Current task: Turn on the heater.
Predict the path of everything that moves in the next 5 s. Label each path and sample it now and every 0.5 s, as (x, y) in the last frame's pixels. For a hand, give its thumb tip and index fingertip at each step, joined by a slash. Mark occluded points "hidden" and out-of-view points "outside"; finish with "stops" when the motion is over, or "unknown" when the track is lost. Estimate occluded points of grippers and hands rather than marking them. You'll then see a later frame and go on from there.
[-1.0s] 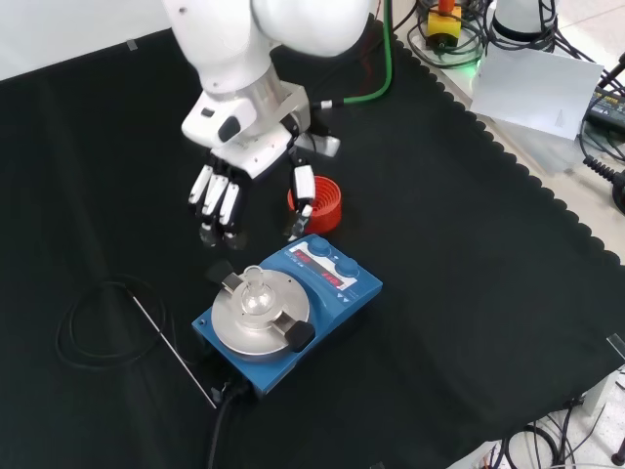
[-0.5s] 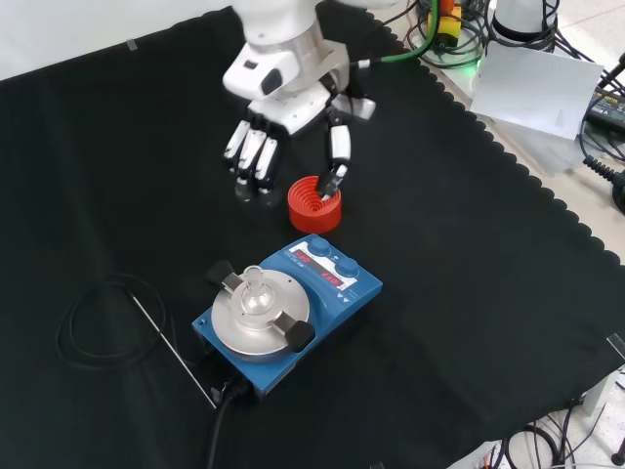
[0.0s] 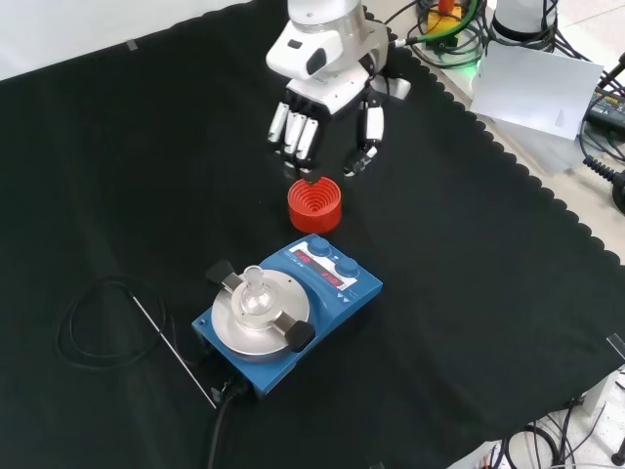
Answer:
white five-fingered robot hand: (348, 174)/(311, 180) (384, 177)/(349, 191) (383, 182)/(349, 203) (382, 187)/(349, 215) (379, 195)/(346, 229) (376, 207)/(342, 245) (374, 215)/(343, 255) (372, 220)/(343, 259) (371, 222)/(342, 262) stops

